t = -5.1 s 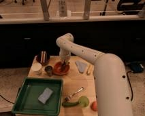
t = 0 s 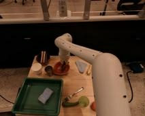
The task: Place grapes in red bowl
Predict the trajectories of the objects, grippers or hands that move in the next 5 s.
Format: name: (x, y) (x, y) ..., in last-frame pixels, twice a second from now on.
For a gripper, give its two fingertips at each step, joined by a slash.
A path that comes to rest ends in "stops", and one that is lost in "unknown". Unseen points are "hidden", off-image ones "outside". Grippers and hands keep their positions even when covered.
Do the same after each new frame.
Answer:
dark purple grapes: (64, 66) (64, 66) (64, 66) (64, 67) (64, 67) (62, 68) (60, 68) stops
robot's right gripper: (66, 66)/(62, 65) (67, 66)/(62, 65) (67, 66)/(62, 65) (70, 66)/(59, 65) (71, 66)/(57, 65) stops

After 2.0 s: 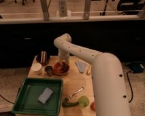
dark purple grapes: (64, 67) (62, 68) (60, 68) stops

